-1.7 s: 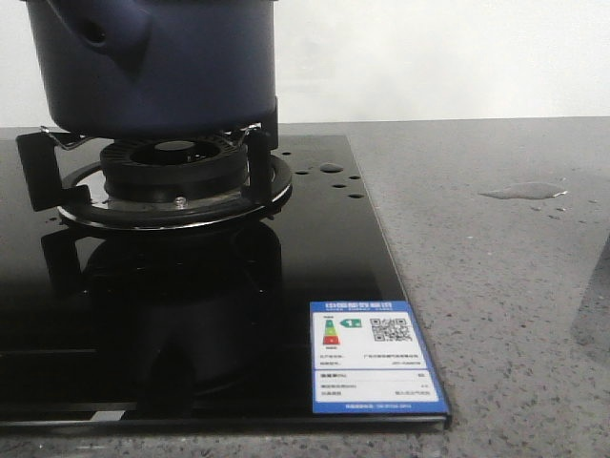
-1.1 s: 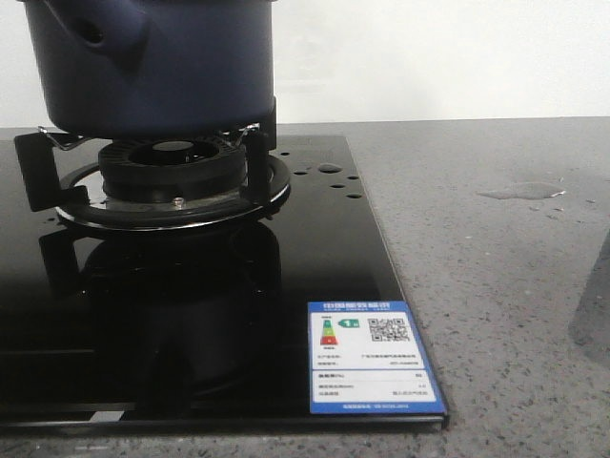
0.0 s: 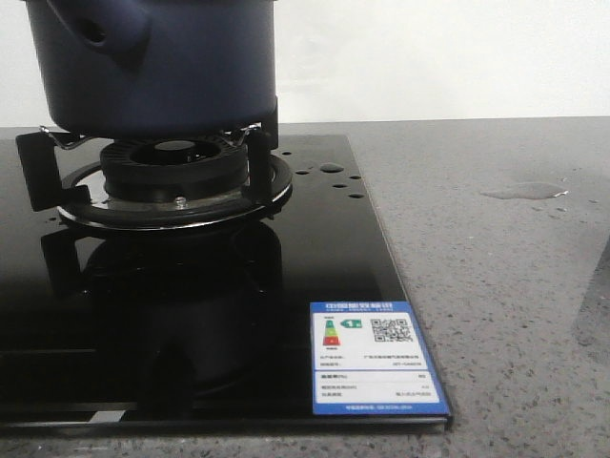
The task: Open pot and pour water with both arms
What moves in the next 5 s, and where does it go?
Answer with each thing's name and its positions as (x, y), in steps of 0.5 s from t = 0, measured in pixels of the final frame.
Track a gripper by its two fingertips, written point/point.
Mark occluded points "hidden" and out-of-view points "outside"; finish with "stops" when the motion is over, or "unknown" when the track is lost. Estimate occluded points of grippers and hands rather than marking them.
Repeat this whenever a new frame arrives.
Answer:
light blue ribbed cup: hidden hidden hidden hidden (607, 167) (600, 50) hidden hidden hidden hidden hidden
right gripper: outside outside outside outside (590, 139)/(608, 129) (574, 35)/(600, 33) outside outside outside outside outside

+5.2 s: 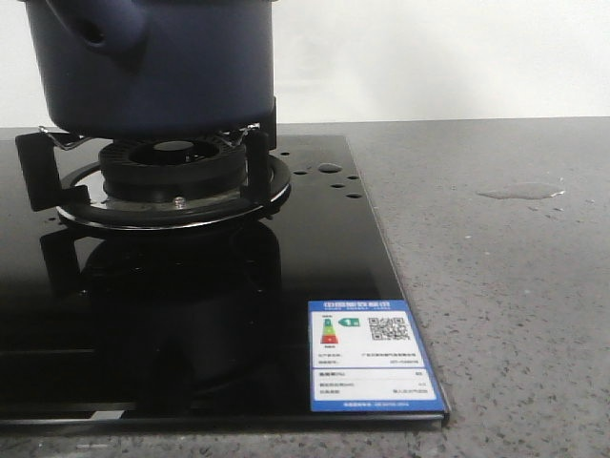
light blue ribbed cup: hidden hidden hidden (579, 44) (552, 101) (529, 121) (526, 125) (532, 127) stops
right gripper: outside outside outside outside (493, 120)/(522, 103) (469, 79)/(505, 68) outside outside outside outside outside

